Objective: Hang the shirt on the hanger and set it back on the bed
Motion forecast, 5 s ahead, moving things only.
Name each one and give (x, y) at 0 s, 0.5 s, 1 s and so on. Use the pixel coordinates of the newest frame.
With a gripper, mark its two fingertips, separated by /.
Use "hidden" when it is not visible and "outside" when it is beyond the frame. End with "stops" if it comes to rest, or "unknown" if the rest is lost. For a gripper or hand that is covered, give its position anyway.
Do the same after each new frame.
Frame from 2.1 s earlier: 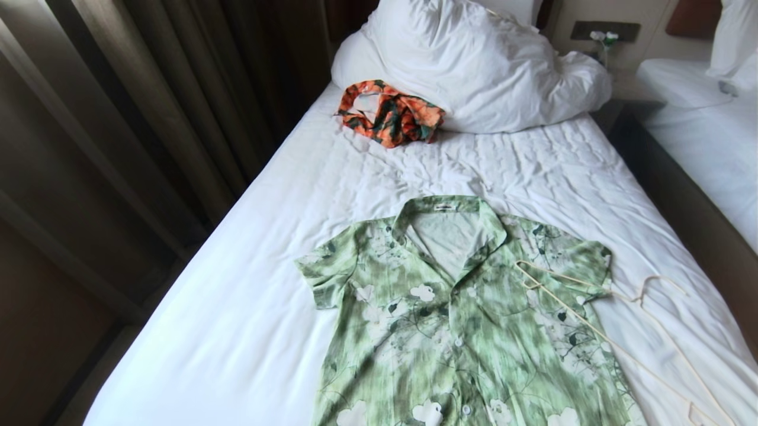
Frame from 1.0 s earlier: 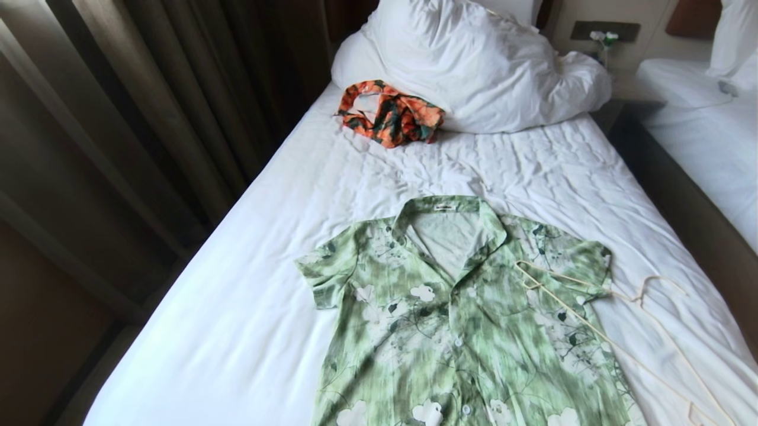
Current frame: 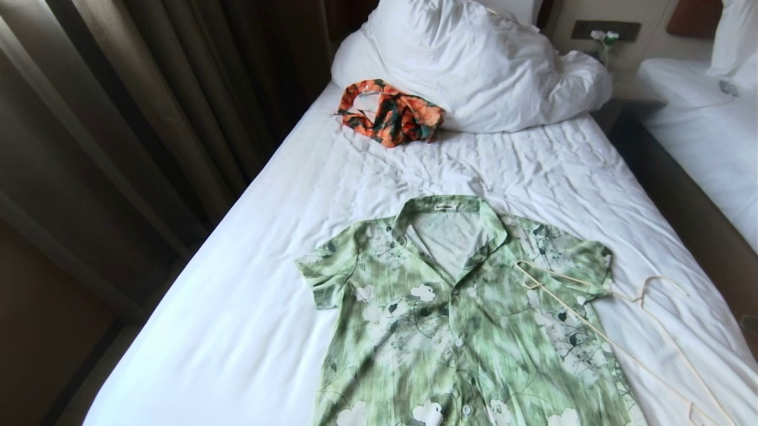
cream wire hanger: (635, 336) (635, 336) (635, 336) (635, 336) (635, 336) (635, 336) (634, 336) (630, 335) (621, 334) (623, 328) (638, 306)
robot's right gripper: (748, 322)/(749, 322) (699, 323)/(700, 324) (722, 346)/(725, 348) (689, 334)/(711, 352) (672, 339)/(691, 355) (657, 338)/(672, 353) (632, 341)/(645, 349) (623, 338)/(637, 343) (626, 340)/(634, 342) (635, 336)/(635, 336) (655, 305)/(655, 305)

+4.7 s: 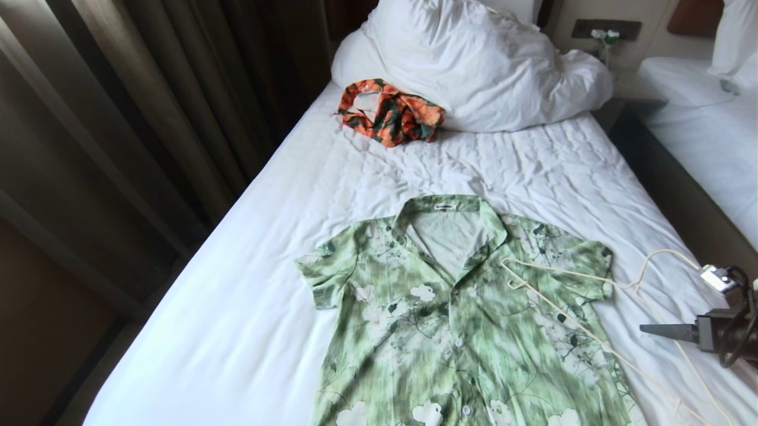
cream wire hanger: (629, 324) (643, 296) (654, 267) (655, 236) (651, 214) (643, 216) (637, 222) (642, 216) (648, 211) (653, 209) (655, 215)
robot's left gripper: outside outside outside outside outside outside outside (136, 382)/(137, 383) (254, 302)/(254, 302) (347, 277)/(348, 277) (390, 244)/(391, 244)
robot's right gripper: (643, 330)/(643, 330) (656, 295)/(657, 295) (670, 266)/(670, 265) (683, 223)/(682, 222) (673, 206)/(672, 206) (669, 210)/(668, 209) (655, 220)/(654, 220) (660, 210)/(659, 209) (669, 204)/(668, 204) (676, 199)/(675, 199) (676, 205)/(675, 205)

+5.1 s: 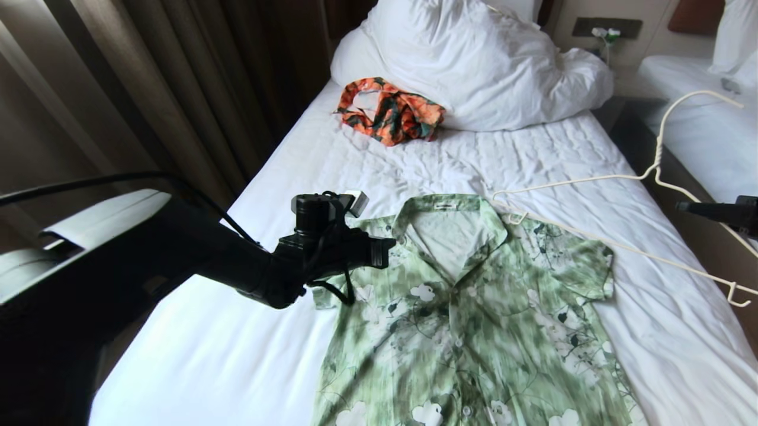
cream wire hanger: (655, 217) (656, 214) (651, 214) (645, 214) (641, 214) (637, 214) (635, 215) (618, 219) (595, 224) (556, 223) (522, 220)
robot's left gripper: (394, 242)/(394, 242) (396, 239)/(396, 239) (395, 239)/(397, 240) (387, 236)/(411, 239) (385, 232)/(418, 235) (390, 231)/(425, 235) (392, 231)/(427, 235) (407, 230)/(409, 230) (413, 222)/(414, 222) (418, 210)/(419, 210) (437, 199)/(439, 199)
robot's right gripper: (676, 207)/(675, 207) (676, 202)/(675, 202) (670, 201)/(669, 201) (664, 204)/(663, 204) (659, 205)/(658, 205) (657, 203)/(656, 202) (656, 204)/(655, 204) (650, 207)/(649, 207) (619, 212)/(618, 212) (580, 211)/(580, 211) (547, 209)/(546, 208)

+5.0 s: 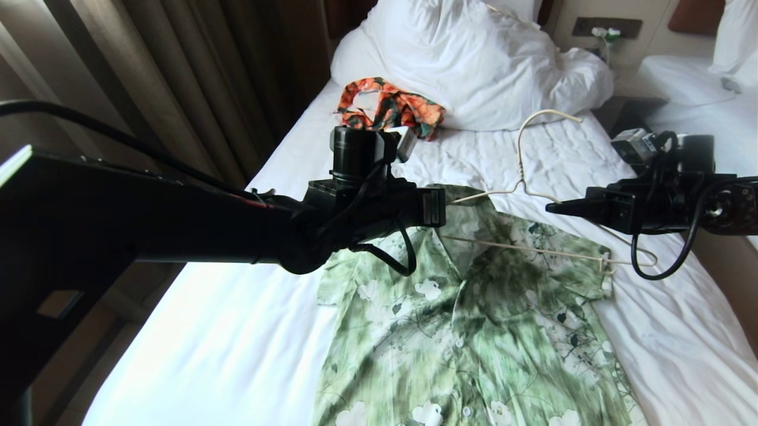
green floral shirt: (469, 318) (473, 319) (477, 322) (479, 330) (480, 334) (479, 333) stops
cream wire hanger: (522, 220) (509, 224) (499, 229) (497, 241) (501, 249) (501, 251) (497, 250) (495, 243) (496, 237) (493, 240) (491, 242)
robot's left gripper: (437, 199)/(439, 199) (480, 201)/(482, 201) (523, 203)/(525, 203) (561, 247)/(563, 248) (562, 264)/(580, 270) (528, 289)/(589, 316) (498, 296)/(526, 310) (428, 248)/(443, 254) (413, 213)/(447, 236) (435, 216)/(476, 247) (460, 217)/(506, 251)
robot's right gripper: (547, 209)/(546, 208) (537, 212)/(536, 211) (528, 222)/(526, 221) (530, 230)/(529, 229) (534, 240)/(533, 239) (533, 238)/(532, 237) (527, 239)/(526, 238) (522, 233)/(521, 231) stops

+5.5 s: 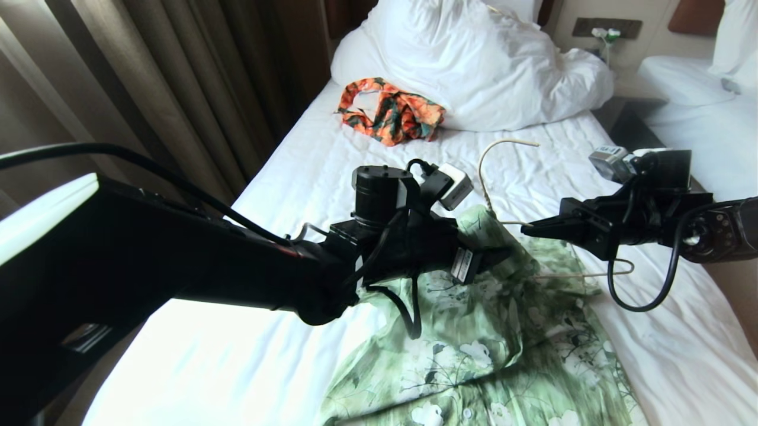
green floral shirt: (476, 329) (477, 330) (476, 333) (472, 336) (469, 340) (462, 332) (460, 328) (461, 326) (462, 325) (462, 322) (460, 318)
cream wire hanger: (489, 244) (483, 242) (475, 241) (464, 244) (452, 246) (440, 223) (437, 215) (439, 208) (439, 202) (438, 193) (433, 184)
robot's left gripper: (475, 226)/(510, 253) (489, 239)/(493, 241) (487, 234)/(491, 236) (480, 248)/(484, 250) (460, 247)/(464, 250) (448, 223)/(452, 226) (448, 219)/(452, 221) (451, 212)/(456, 214) (451, 207)/(455, 210) (450, 200)/(454, 203) (449, 191)/(453, 193)
robot's right gripper: (521, 229)/(520, 227) (525, 222)/(525, 221) (530, 223)/(522, 217) (544, 196)/(530, 194) (569, 185)/(569, 185) (580, 245)/(581, 245) (557, 275)/(560, 273) (499, 280)/(510, 268) (478, 276)/(495, 267) (460, 258)/(479, 259) (460, 260)/(474, 262)

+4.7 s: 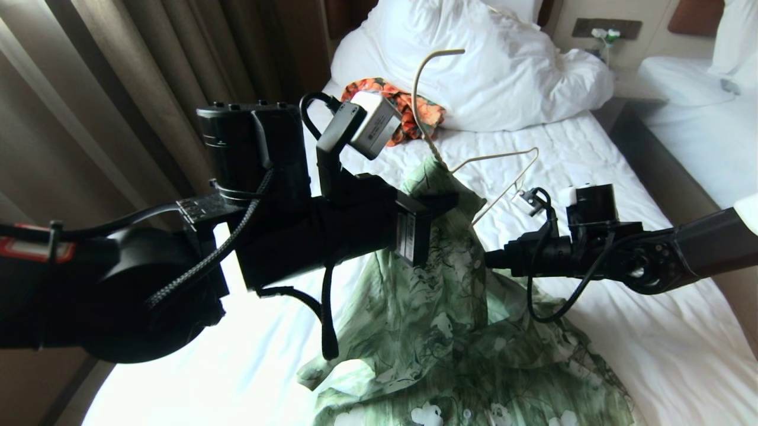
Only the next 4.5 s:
green floral shirt: (462, 321) (459, 315) (456, 328) (464, 337) (472, 342) (473, 332) (475, 323) (479, 313) (494, 304) (509, 295)
cream wire hanger: (437, 189) (430, 179) (414, 222) (420, 243) (435, 267) (427, 262) (419, 257) (418, 250) (448, 233) (477, 216)
robot's left gripper: (450, 197)/(455, 200) (443, 186)/(447, 188) (417, 220)/(422, 222) (434, 246)/(439, 249) (438, 286)/(443, 290) (417, 286)/(421, 289) (417, 279)/(421, 282) (417, 264)/(422, 267) (440, 262)/(445, 265) (491, 233)/(496, 236)
robot's right gripper: (458, 263)/(477, 263) (464, 256)/(472, 259) (502, 237)/(502, 238) (509, 229)/(509, 229) (511, 220)/(511, 220) (516, 216)/(517, 217) (514, 196)/(514, 196) (514, 161)/(514, 162) (515, 141)/(515, 141) (517, 140)/(517, 140)

